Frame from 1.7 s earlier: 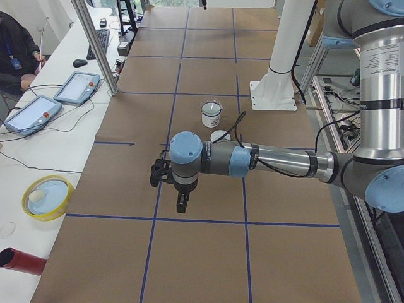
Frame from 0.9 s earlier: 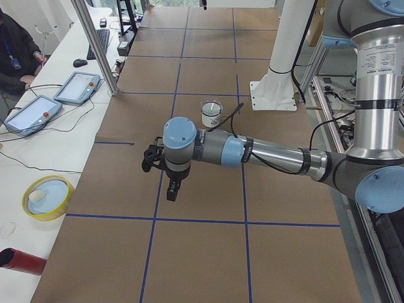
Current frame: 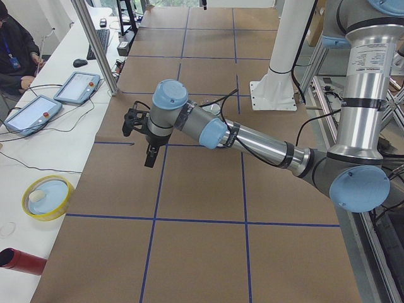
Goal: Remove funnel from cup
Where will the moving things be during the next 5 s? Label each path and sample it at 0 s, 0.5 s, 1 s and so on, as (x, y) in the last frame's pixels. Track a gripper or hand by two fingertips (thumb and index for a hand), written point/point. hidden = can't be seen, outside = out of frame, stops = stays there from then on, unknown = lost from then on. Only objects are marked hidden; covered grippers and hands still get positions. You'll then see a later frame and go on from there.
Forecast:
clear funnel: (211, 107) (211, 107) (211, 107) (211, 107) (211, 107) (205, 99) (198, 91) (189, 84) (166, 91) (158, 105) (150, 118)
left gripper: (148, 167)/(150, 164) (165, 145)/(167, 142) (182, 122)/(183, 120) (196, 110)/(197, 108) (210, 103)/(210, 100) (203, 93)/(204, 90) (195, 83)/(198, 80) (185, 74)/(189, 71) (162, 82)/(166, 80) (153, 96)/(158, 93) (145, 109)/(150, 107)
hand on the left: (34, 78)/(32, 82) (34, 78)/(31, 82) (33, 78)/(31, 82) (22, 81)/(21, 86) (7, 85)/(8, 91) (14, 82)/(16, 87) (21, 79)/(24, 83) (28, 76)/(32, 80) (27, 75)/(31, 78) (24, 70)/(29, 73) (20, 65)/(27, 68)
hand on the right: (38, 61)/(43, 62) (37, 61)/(42, 63) (35, 61)/(40, 63) (36, 60)/(41, 63) (37, 59)/(42, 62) (35, 58)/(38, 61) (32, 56)/(34, 60) (30, 54)/(31, 59) (29, 55)/(29, 60) (28, 54)/(27, 59) (27, 53)/(25, 58)

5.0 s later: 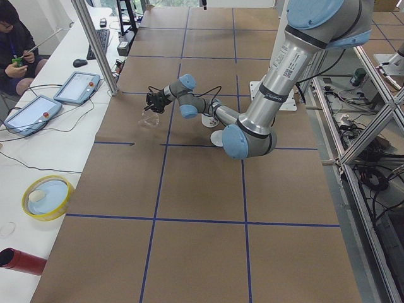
left gripper: (145, 110)/(149, 108) (157, 108)/(162, 106) (170, 106)/(176, 104) (188, 115)/(192, 113) (208, 130)/(210, 127) (216, 136)/(217, 133) (218, 139)/(219, 135) (220, 139)/(221, 135) (221, 138)/(222, 135) (221, 138)/(222, 135) (222, 133)/(223, 131)
hand on the left: (20, 65)/(27, 68) (24, 74)/(27, 77) (27, 83)/(28, 87) (28, 85)/(28, 90) (28, 85)/(28, 90) (28, 85)/(28, 90) (28, 85)/(28, 90) (32, 75)/(34, 80) (28, 64)/(32, 65) (23, 63)/(28, 62) (23, 65)/(28, 65)
hand on the right: (27, 53)/(25, 58) (34, 55)/(35, 59) (41, 57)/(44, 60) (43, 58)/(47, 60) (43, 58)/(47, 60) (42, 58)/(46, 60) (42, 58)/(46, 60) (38, 54)/(40, 58) (31, 56)/(30, 61) (29, 59)/(29, 65) (31, 60)/(30, 66)

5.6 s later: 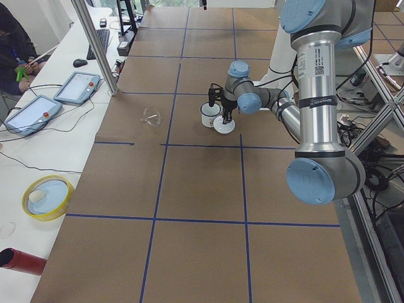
white round lid: (224, 125) (217, 114) (212, 106) stops
left gripper: (225, 124)/(227, 121) (218, 112)/(219, 110) (212, 104)/(214, 102) stops
hand on the left: (23, 66)/(28, 67) (24, 70)/(28, 72) (24, 73)/(28, 76) (25, 73)/(29, 76) (26, 73)/(31, 75) (27, 72)/(31, 75) (27, 72)/(31, 74) (26, 73)/(30, 75) (25, 75)/(29, 77) stops
hand on the right: (33, 61)/(32, 66) (36, 58)/(37, 63) (39, 56)/(41, 61) (39, 56)/(42, 62) (40, 57)/(42, 62) (39, 58)/(43, 63) (39, 59)/(42, 63) (39, 59)/(42, 63) (39, 59)/(42, 64) (40, 59)/(43, 63) (43, 57)/(45, 61)

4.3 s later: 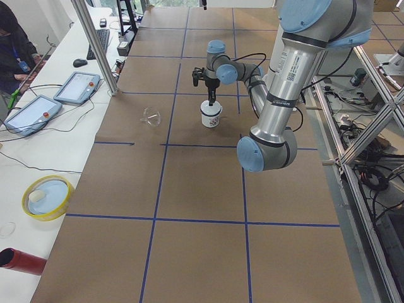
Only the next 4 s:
left gripper: (211, 106)/(212, 104) (211, 106)/(213, 103) (212, 107)/(213, 103) (204, 113)/(205, 109) (192, 122)/(192, 119) (181, 135)/(181, 132) (183, 178)/(183, 175) (184, 221)/(185, 218) (183, 231)/(184, 227)

